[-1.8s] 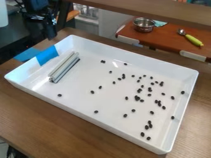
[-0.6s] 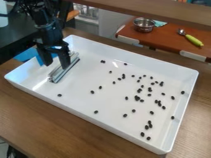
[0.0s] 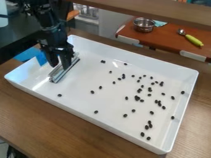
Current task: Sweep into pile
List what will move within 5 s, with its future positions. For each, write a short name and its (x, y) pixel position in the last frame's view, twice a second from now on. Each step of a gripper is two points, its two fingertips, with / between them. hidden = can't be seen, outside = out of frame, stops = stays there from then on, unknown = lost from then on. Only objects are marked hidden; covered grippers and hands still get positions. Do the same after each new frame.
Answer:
silver aluminium bar: (64, 67) (67, 70) (80, 79) (96, 88) (111, 96) (138, 107) (138, 99) (122, 76) (99, 62) (87, 61) (75, 59)
black beans: (140, 96) (140, 96) (140, 96) (141, 96) (143, 97) (148, 101) (153, 103) (155, 104) stops
black robot gripper: (54, 67)/(67, 70) (59, 69)/(68, 71) (72, 78)/(81, 81) (87, 87)/(97, 90) (104, 93)/(114, 96) (130, 105)/(142, 108) (129, 98)/(141, 101) (111, 76)/(122, 79) (89, 61)/(99, 63) (78, 60)/(87, 62) (66, 59)/(75, 61)

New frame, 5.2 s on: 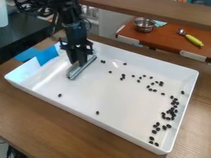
silver aluminium bar: (82, 65) (89, 69) (106, 75) (126, 83) (140, 90) (154, 97) (146, 93) (107, 72) (66, 63) (59, 68) (65, 84)
black beans: (155, 104) (155, 104) (156, 104) (158, 105) (161, 106) (164, 108) (166, 109) stops
black robot gripper: (74, 64)/(83, 66) (81, 67)/(90, 70) (99, 74)/(109, 76) (120, 80)/(130, 83) (133, 88)/(145, 91) (145, 95)/(157, 98) (137, 91)/(148, 94) (97, 71)/(107, 74) (56, 61)/(64, 64) (49, 66)/(57, 70) (55, 82)/(64, 87)

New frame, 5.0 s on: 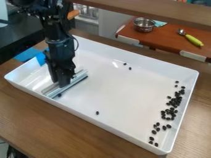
silver aluminium bar: (65, 84) (72, 89) (100, 99) (123, 110) (142, 118) (136, 101) (114, 69) (109, 71) (105, 72) (108, 73) (118, 76)
black robot gripper: (55, 82)/(64, 87) (64, 87)/(73, 91) (91, 98)/(102, 102) (115, 109)/(126, 113) (136, 116)/(148, 120) (129, 100)/(141, 103) (104, 69)/(115, 70) (101, 69)/(112, 71) (98, 70)/(108, 72) (102, 72)/(112, 74) (113, 74)/(123, 77)

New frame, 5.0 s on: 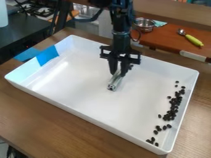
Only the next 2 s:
silver aluminium bar: (118, 76) (129, 79) (145, 86) (146, 86) (129, 76)
black robot gripper: (113, 74)/(123, 77) (123, 78)/(133, 81) (139, 85)/(149, 88) (140, 85)/(150, 88) (120, 74)/(131, 76)

